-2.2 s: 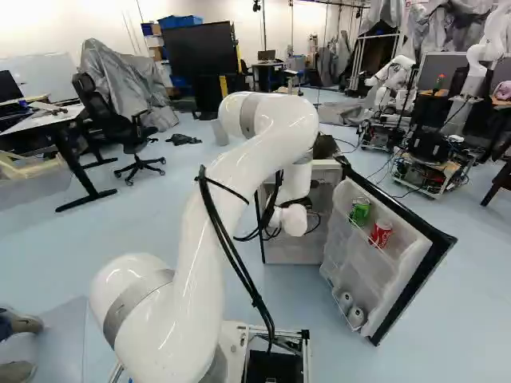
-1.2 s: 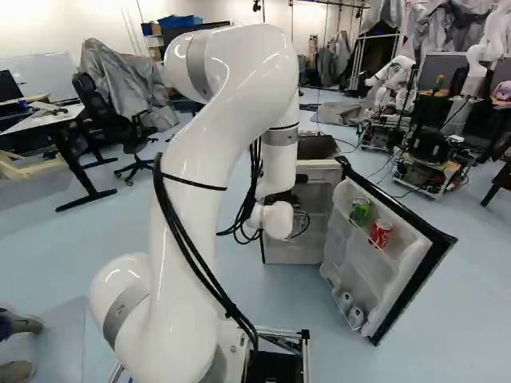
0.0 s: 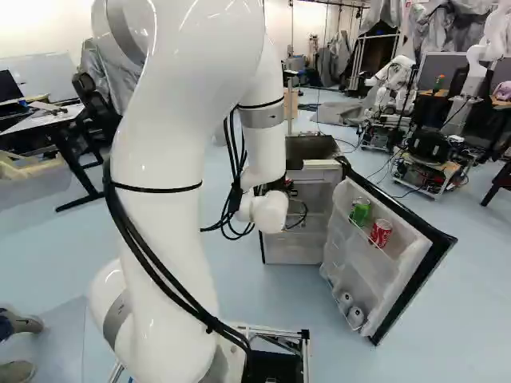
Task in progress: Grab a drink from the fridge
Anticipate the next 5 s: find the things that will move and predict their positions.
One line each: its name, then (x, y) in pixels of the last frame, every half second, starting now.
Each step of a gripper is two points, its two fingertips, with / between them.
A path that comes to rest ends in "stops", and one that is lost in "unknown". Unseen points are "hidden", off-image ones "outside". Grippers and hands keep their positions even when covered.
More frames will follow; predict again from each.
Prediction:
red soda can: (285, 190) (284, 180) (284, 171) (284, 164) (285, 158) (285, 152) stops
robot gripper: (278, 188)/(292, 188) (277, 179)/(291, 179) (277, 169)/(291, 169) (277, 163)/(292, 163) (277, 156)/(293, 156) (278, 150)/(293, 150) (279, 148)/(293, 148) (279, 148)/(293, 148) (278, 148)/(294, 148) (277, 148)/(294, 148) (271, 148)/(301, 148)

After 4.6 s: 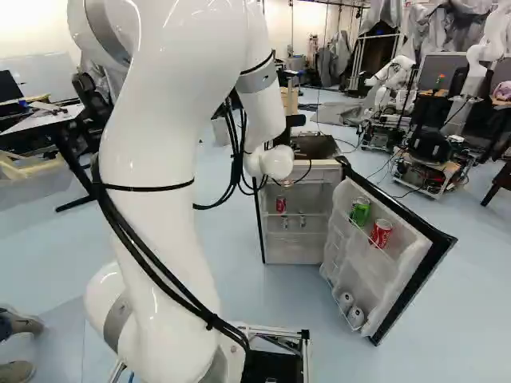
robot gripper: (277, 148)/(295, 148) (270, 148)/(303, 148) (267, 149)/(304, 149) (272, 150)/(310, 151) (281, 149)/(321, 150) (294, 146)/(336, 149) (312, 143)/(355, 150) (331, 141)/(374, 152) (348, 148)/(394, 161) (363, 157)/(411, 172) (378, 164)/(426, 183)

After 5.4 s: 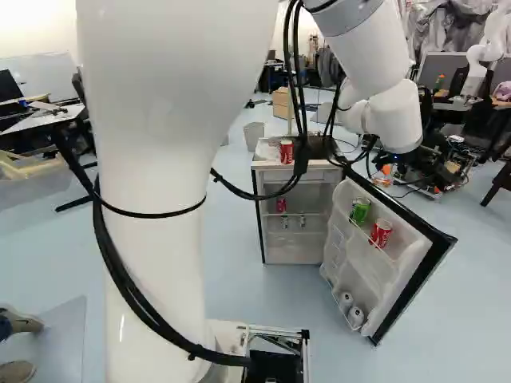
black mini fridge door: (379, 251) (379, 251) (379, 251) (379, 251) (379, 251) (378, 251) (368, 253) (351, 254) (334, 252) (323, 249) (316, 245)
robot gripper: (386, 171)/(436, 191) (391, 173)/(439, 194) (395, 175)/(443, 197) (392, 183)/(440, 205) (390, 187)/(439, 209) (386, 189)/(435, 213) (377, 192)/(428, 216) (368, 195)/(420, 219) (359, 198)/(413, 222) (350, 201)/(402, 225) (340, 204)/(389, 228)

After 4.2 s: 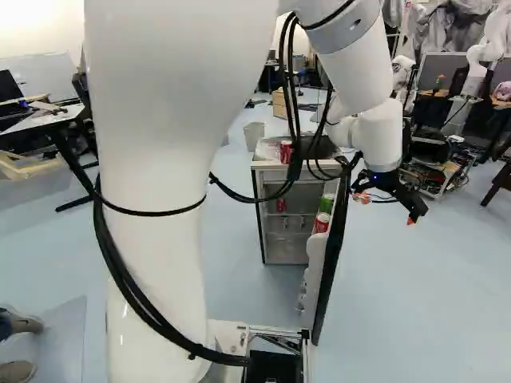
black mini fridge door: (327, 251) (320, 247) (313, 243) (309, 240) (307, 236) (307, 235) (304, 231) (301, 226) (300, 223) stops
robot gripper: (356, 199)/(410, 223) (346, 202)/(397, 226) (336, 205)/(383, 229) (324, 208)/(369, 231) (308, 211)/(352, 232) (294, 206)/(335, 223) (282, 199)/(323, 213) (276, 192)/(315, 207) (278, 193)/(316, 206) (279, 194)/(316, 204) (280, 191)/(316, 200)

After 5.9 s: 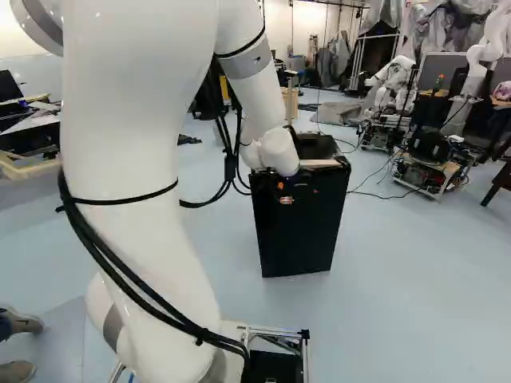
robot gripper: (280, 186)/(315, 191) (278, 185)/(313, 189) (277, 183)/(310, 187) (275, 181)/(308, 184) (274, 179)/(307, 182) (273, 181)/(306, 184) (268, 178)/(303, 181) (264, 165)/(300, 167) (264, 155)/(300, 157) (266, 149)/(302, 151) (269, 146)/(304, 147)

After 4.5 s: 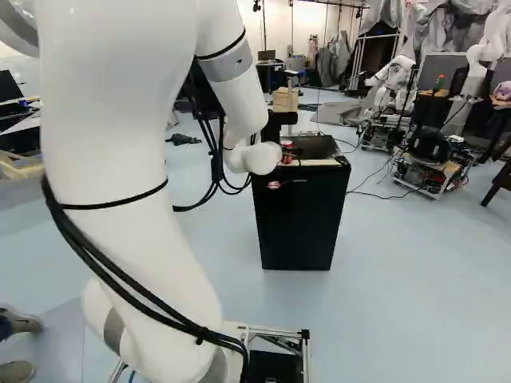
red soda can: (286, 152) (286, 152) (286, 152) (286, 152) (285, 149) (285, 145) (284, 143) (282, 144) (275, 148) (263, 156) (251, 169)
robot gripper: (266, 149)/(302, 151) (269, 146)/(304, 147) (272, 145)/(304, 145) (276, 145)/(297, 145) (277, 143)/(295, 143) (277, 140)/(293, 140) (277, 138)/(291, 138) (275, 139)/(289, 139) (267, 143)/(282, 143) (255, 151)/(271, 151) (242, 164)/(260, 164)

